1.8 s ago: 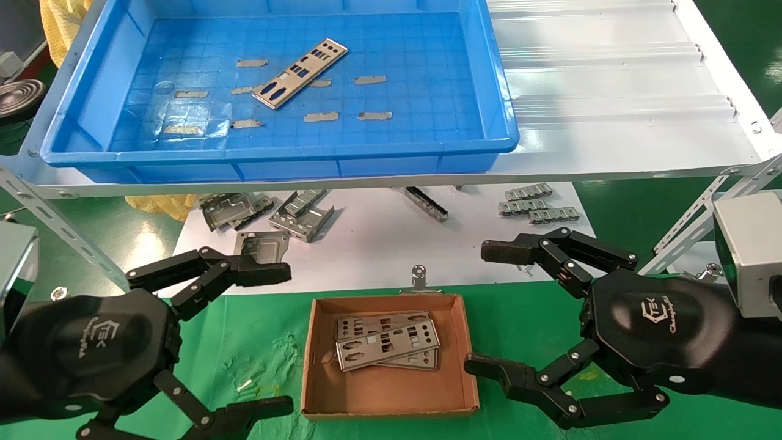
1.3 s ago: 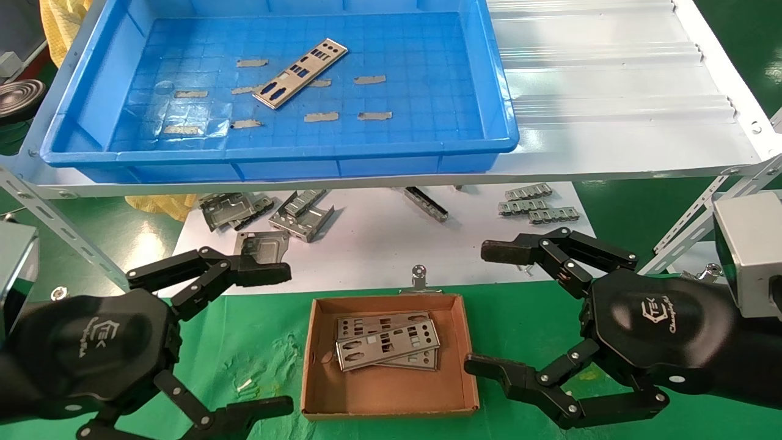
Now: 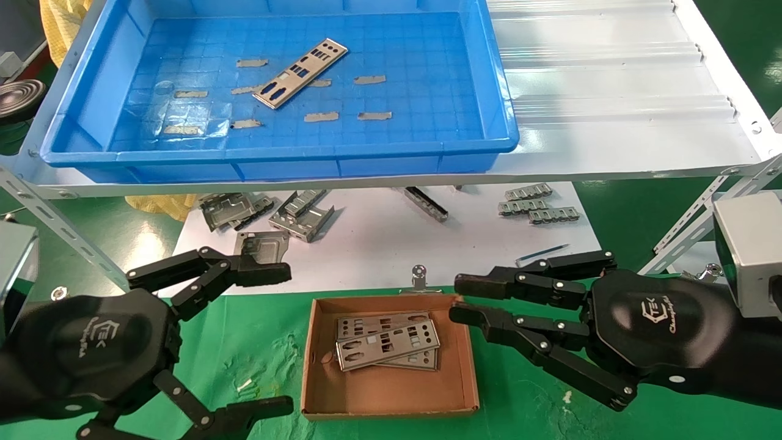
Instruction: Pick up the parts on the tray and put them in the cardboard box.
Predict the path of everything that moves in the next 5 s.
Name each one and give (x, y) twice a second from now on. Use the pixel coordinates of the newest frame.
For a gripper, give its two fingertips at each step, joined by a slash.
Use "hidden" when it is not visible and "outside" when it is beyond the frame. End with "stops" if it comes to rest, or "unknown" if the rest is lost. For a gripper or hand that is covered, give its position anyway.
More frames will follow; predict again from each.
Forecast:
perforated metal I/O shield plate: (301, 73) (301, 73) (301, 73) (301, 73) (301, 73) (301, 73) (301, 73) (298, 59) (295, 40) (292, 22) (310, 103)
robot's left gripper: (286, 390)/(284, 283) (286, 388)/(283, 281) (308, 196)/(286, 127) (312, 48)/(275, 12) (323, 74)/(285, 46) (322, 84)/(286, 57) (319, 81)/(290, 60) (308, 63)/(291, 52) (295, 40)/(280, 31) (313, 27)/(300, 15) (312, 119)/(305, 98)
robot's right gripper: (488, 316)/(491, 288) (487, 305)/(488, 298) (487, 303)/(488, 299) (487, 303)/(488, 299) (487, 305)/(488, 297) (488, 316)/(491, 287) (496, 339)/(501, 272) (503, 351)/(509, 265) stops

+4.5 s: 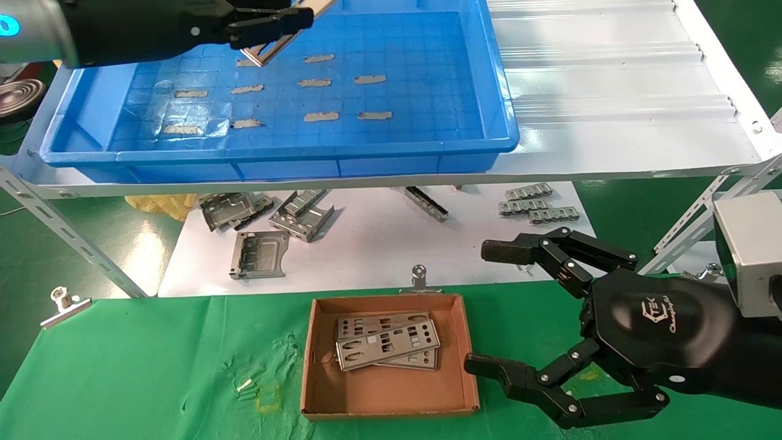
perforated metal I/O shield plate: (292, 22) (310, 103) (339, 214) (368, 326) (376, 350) (379, 352) stops
robot's left gripper: (313, 27)/(300, 15) (312, 119)/(305, 98) (330, 320)/(331, 296) (364, 361)/(365, 340) (378, 358)/(378, 337) (381, 353)/(379, 322) (370, 339)/(360, 292) (363, 337)/(351, 282) (349, 324)/(336, 265) (328, 321)/(316, 255) (303, 343)/(295, 260)

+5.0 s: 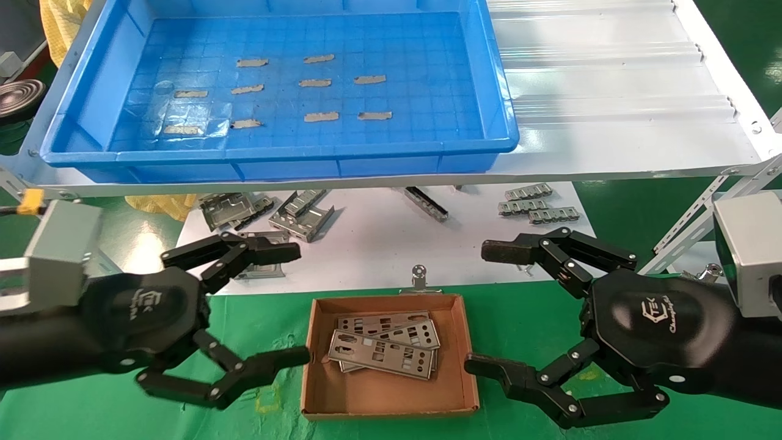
robot's left gripper: (303, 343)/(295, 260) (286, 393)/(283, 285) stops

